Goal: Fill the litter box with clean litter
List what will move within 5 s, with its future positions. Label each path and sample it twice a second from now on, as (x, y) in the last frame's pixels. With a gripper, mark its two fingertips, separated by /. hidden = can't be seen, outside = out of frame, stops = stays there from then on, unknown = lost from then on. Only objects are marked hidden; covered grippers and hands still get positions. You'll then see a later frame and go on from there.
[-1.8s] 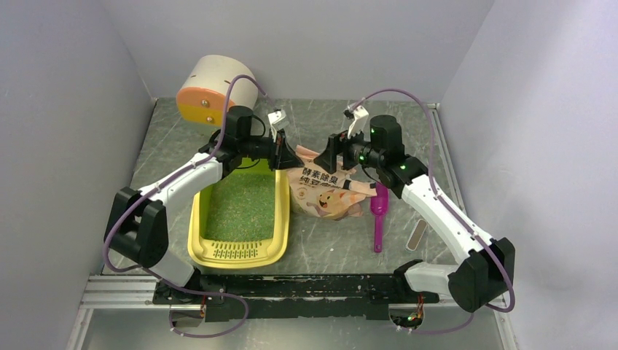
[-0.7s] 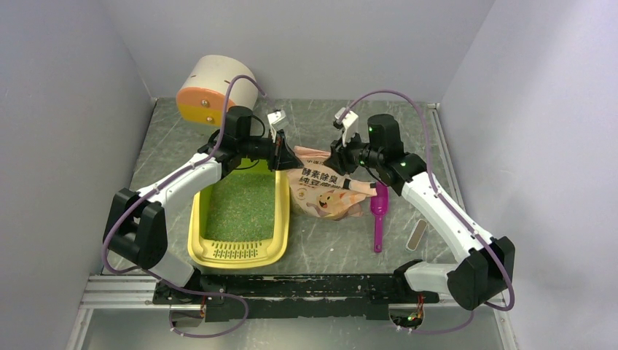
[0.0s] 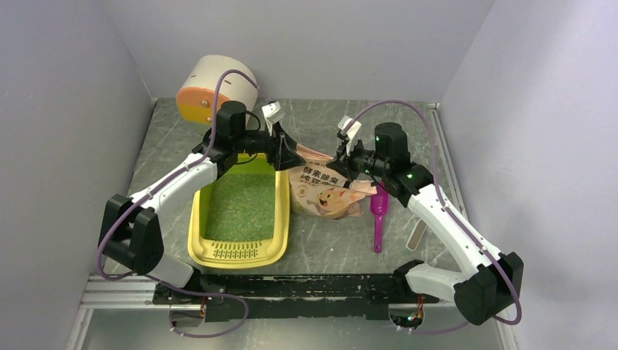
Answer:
robot's left gripper: (300, 147)/(306, 162) (294, 140)/(304, 158) (298, 147)/(306, 161) (308, 157)/(311, 166) stops
robot's right gripper: (327, 163)/(328, 162) (327, 164)/(328, 164) (325, 164)/(326, 164) (325, 164)/(325, 163) (333, 155)/(342, 145) (374, 151)/(389, 152) (354, 174)/(362, 173) (346, 171)/(356, 165) (343, 174)/(350, 169) (343, 170)/(343, 170) (348, 167)/(348, 167)

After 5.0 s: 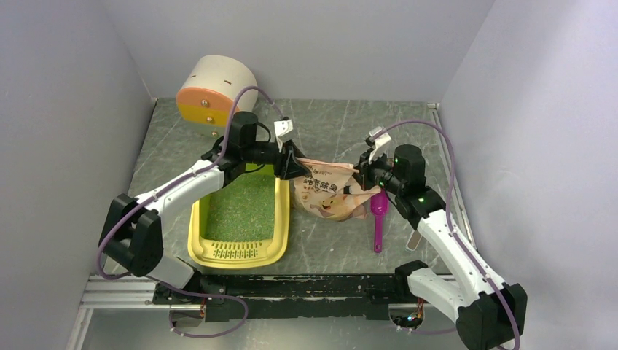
robot's right gripper: (349, 168)/(349, 168) (349, 164)/(349, 164) (363, 155)/(377, 154) (353, 181)/(368, 173) (345, 197)/(354, 182) (342, 191)/(349, 175) (340, 187)/(346, 173) (342, 188)/(342, 188) (341, 191)/(341, 191) (343, 191)/(347, 184) (346, 182)/(357, 171)

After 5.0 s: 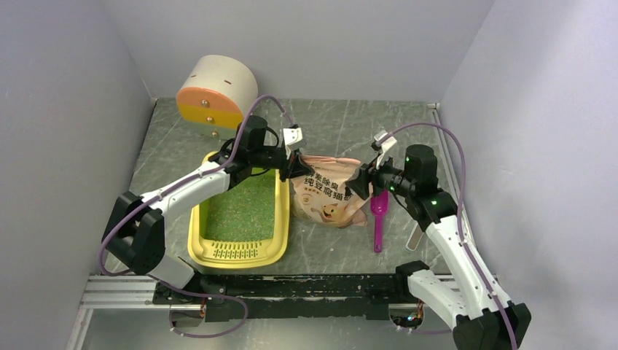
robot's right gripper: (346, 181)/(359, 171) (365, 173)/(389, 178) (355, 177)/(378, 184) (350, 180)/(372, 187) (362, 189)/(383, 195) (378, 195)/(397, 200) (367, 193)/(381, 199) (370, 205)/(371, 205) (362, 190)/(381, 191) (348, 188)/(364, 183) (354, 185)/(372, 181)

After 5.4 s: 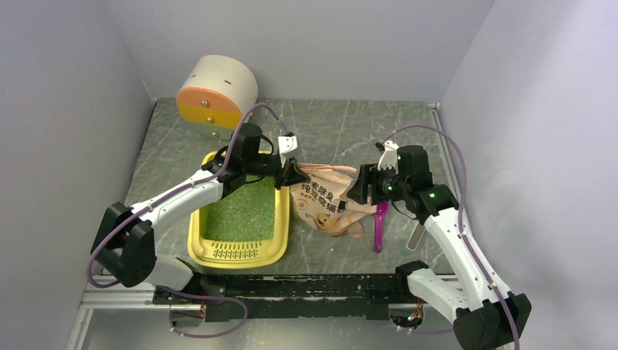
peach printed litter bag: (329, 198) (329, 198) (329, 198) (330, 192) (330, 183) stops
magenta plastic scoop: (380, 213) (380, 213) (380, 213) (380, 212) (380, 212) (380, 212) (380, 212) (380, 212) (385, 215) (388, 202) (390, 175)
robot's left gripper: (310, 178)/(310, 178) (310, 178)/(310, 179) (310, 178)/(310, 178) (310, 178)/(310, 178) (315, 154)/(315, 154) (306, 164)/(306, 164) (305, 164)/(305, 165) (305, 164)/(305, 166) (306, 160)/(307, 164) (307, 153)/(310, 163) (306, 148)/(311, 163)
robot's right gripper: (348, 193)/(364, 191) (343, 197)/(354, 194) (345, 191)/(350, 189) (343, 186)/(344, 185) (347, 163)/(347, 163) (337, 167)/(344, 166) (381, 155)/(408, 168) (375, 210)/(394, 226) (373, 222)/(385, 230) (380, 214)/(385, 218) (381, 185)/(386, 187)

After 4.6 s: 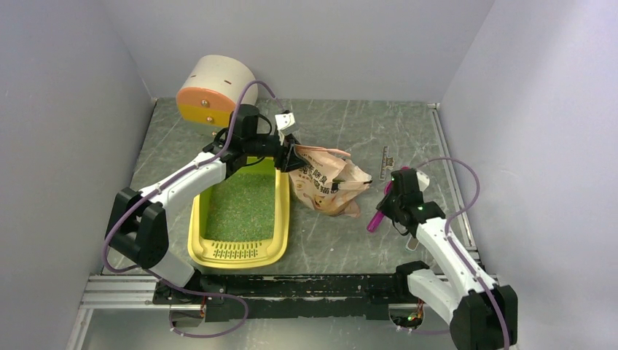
magenta plastic scoop: (388, 197) (390, 168) (377, 155) (376, 151) (388, 145) (391, 130) (363, 138) (334, 158) (323, 168) (317, 170) (311, 166)
robot's left gripper: (307, 152)/(310, 164) (306, 146)/(311, 162) (303, 140)/(309, 157) (296, 124)/(304, 143) (295, 122)/(304, 140) (292, 123)/(303, 138) (288, 101)/(300, 112) (298, 119)/(309, 128) (300, 145)/(308, 151) (302, 152)/(303, 152) (294, 151)/(295, 152)
robot's right gripper: (380, 206)/(386, 209) (379, 179)/(385, 181) (369, 168)/(375, 168) (369, 163)/(375, 164) (380, 157)/(387, 158) (394, 141)/(401, 142) (355, 159)/(361, 154) (340, 179)/(344, 173) (332, 179)/(336, 172) (330, 179)/(334, 173) (321, 178)/(341, 156)

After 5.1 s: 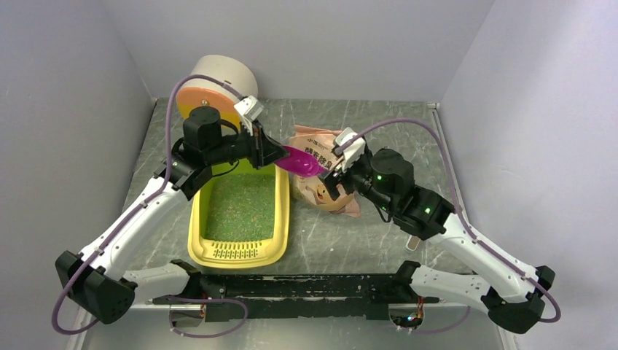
magenta plastic scoop: (309, 165) (292, 161) (292, 160) (293, 159) (293, 157) (293, 159) (294, 157) (295, 155) (297, 153) stops
robot's left gripper: (287, 149)/(289, 150) (266, 146)/(267, 147) (264, 148)/(265, 149) (269, 148)/(269, 149) (268, 146)/(268, 146) (269, 149)/(269, 150) (269, 148)/(269, 148) (271, 147)/(271, 147) (272, 144)/(273, 145) stops
robot's right gripper: (319, 173)/(341, 151) (332, 144)/(365, 129) (352, 132)/(365, 132) (326, 158)/(328, 156) (320, 158)/(320, 158) (316, 156)/(316, 156) stops

